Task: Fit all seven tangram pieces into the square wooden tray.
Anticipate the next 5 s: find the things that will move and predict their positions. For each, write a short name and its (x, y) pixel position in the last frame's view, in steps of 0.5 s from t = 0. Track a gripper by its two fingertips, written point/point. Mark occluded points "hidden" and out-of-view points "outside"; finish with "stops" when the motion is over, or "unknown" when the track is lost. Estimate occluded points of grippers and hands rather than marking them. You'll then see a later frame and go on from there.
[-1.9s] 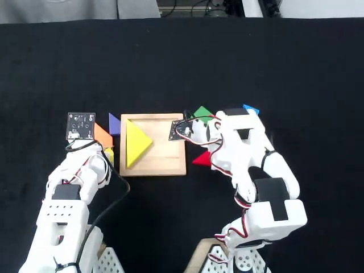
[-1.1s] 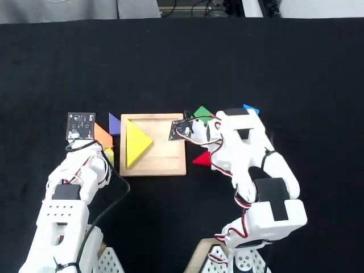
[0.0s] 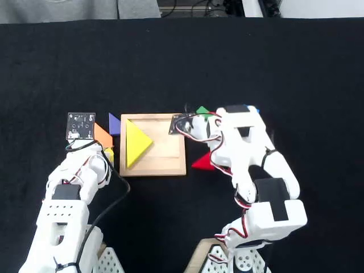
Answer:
large red triangle: (217, 159) (213, 150) (194, 152) (175, 154) (155, 156) (157, 157) stops
right gripper: (218, 165)/(220, 145) (215, 157)/(216, 136) (195, 159)/(196, 139) (176, 162)/(175, 141) (156, 164)/(155, 143) (157, 165)/(156, 143) (158, 165)/(157, 143) (158, 165)/(157, 142) (168, 140)/(169, 121) (185, 149)/(192, 131) (184, 157)/(191, 141)

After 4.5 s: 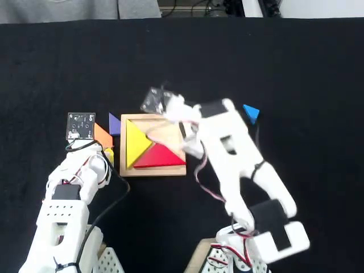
large red triangle: (159, 157) (159, 157) (159, 157) (158, 157) (155, 157) (152, 159) stops
left gripper: (91, 157)/(108, 155) (91, 157)/(108, 155) (91, 157)/(108, 155) (91, 157)/(108, 155) (92, 157)/(109, 155) (92, 157)/(109, 155) (87, 156)/(104, 154) (86, 156)/(103, 153) (87, 156)/(104, 153) (84, 156)/(101, 153) (80, 157)/(97, 153)
right gripper: (185, 149)/(192, 131) (184, 157)/(191, 141) (184, 164)/(190, 152) (183, 166)/(189, 154) (181, 164)/(187, 153) (174, 161)/(182, 151) (170, 143)/(179, 133) (158, 145)/(168, 136) (177, 131)/(187, 123) (183, 131)/(193, 123) (173, 145)/(182, 136)

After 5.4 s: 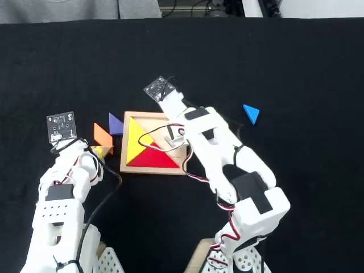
large red triangle: (154, 157) (158, 159) (161, 161) stops
square wooden tray: (155, 143) (160, 145) (165, 147) stops
large yellow triangle: (138, 140) (143, 141) (148, 142) stops
small tan triangle: (102, 151) (102, 151) (102, 151) hidden hidden (102, 151) hidden (88, 162) stops
left gripper: (80, 157)/(97, 153) (80, 157)/(97, 153) (80, 157)/(97, 153) (91, 145)/(110, 143) (100, 135)/(120, 135) (101, 138)/(120, 140) (94, 144)/(112, 148) (75, 138)/(95, 140) (78, 130)/(100, 127) (73, 126)/(96, 120) (78, 132)/(101, 124)
right gripper: (176, 140)/(187, 133) (180, 153)/(189, 145) (181, 156)/(191, 148) (192, 147)/(201, 140) (200, 140)/(210, 133) stops

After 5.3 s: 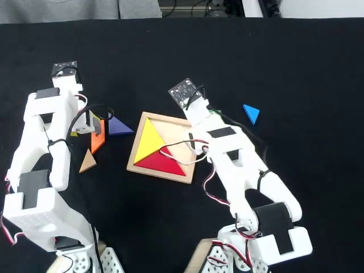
left gripper: (76, 133)/(98, 123) (81, 132)/(105, 122) (94, 130)/(108, 125) (106, 131)/(115, 129) (116, 133)/(125, 134) (126, 135)/(135, 139) (162, 152)/(168, 157) (170, 150)/(175, 156) (170, 146)/(176, 152) (171, 147)/(178, 155) (172, 148)/(180, 158)
right gripper: (199, 141)/(209, 134) (199, 141)/(209, 134) (199, 141)/(209, 134) (207, 139)/(217, 133) (220, 135)/(231, 131) (233, 131)/(245, 129) (250, 126)/(262, 126) stops

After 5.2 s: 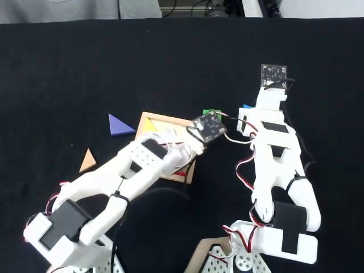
orange parallelogram: hidden (183, 147) (182, 147) (182, 148) (180, 149) (179, 150) (179, 151) (181, 152) (184, 156) stops
left gripper: (172, 149)/(181, 159) (163, 138)/(172, 148) (164, 137)/(172, 146) (169, 140)/(176, 148) (169, 139)/(176, 147) (165, 132)/(172, 139) (160, 129)/(166, 135) (163, 136)/(168, 141) (171, 144)/(175, 149) (163, 133)/(169, 138) (106, 120)/(121, 121)
right gripper: (251, 126)/(262, 126) (251, 126)/(262, 126) (251, 126)/(262, 126) (251, 126)/(262, 126) (251, 125)/(262, 125) (251, 125)/(262, 125) (251, 125)/(262, 125) (251, 125)/(262, 125) (251, 125)/(262, 125) (251, 125)/(262, 125) (235, 128)/(246, 126)

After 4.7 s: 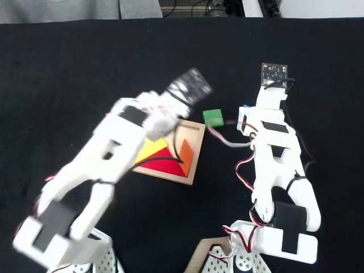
orange parallelogram: (185, 158) (185, 158) (185, 158) (181, 156) (177, 155) stops
square wooden tray: (167, 148) (167, 148) (167, 148) (162, 148) (158, 149) stops
large yellow triangle: (151, 143) (151, 143) (151, 143) (146, 145) (141, 147) stops
left gripper: (156, 122)/(162, 128) (73, 118)/(94, 116) (74, 139)/(93, 138) (75, 143)/(92, 142) (77, 147)/(92, 146) (66, 149)/(81, 145) (65, 150)/(79, 145) (65, 150)/(80, 145) (47, 147)/(65, 143) (53, 145)/(75, 148) (73, 151)/(98, 157)
right gripper: (251, 125)/(262, 125) (224, 130)/(235, 127) (215, 130)/(226, 126) (203, 133)/(213, 127) (191, 135)/(201, 129) (190, 122)/(201, 115) (230, 100)/(243, 95) (244, 103)/(257, 97) (219, 119)/(235, 113) (206, 126)/(223, 120) (206, 126)/(224, 120)

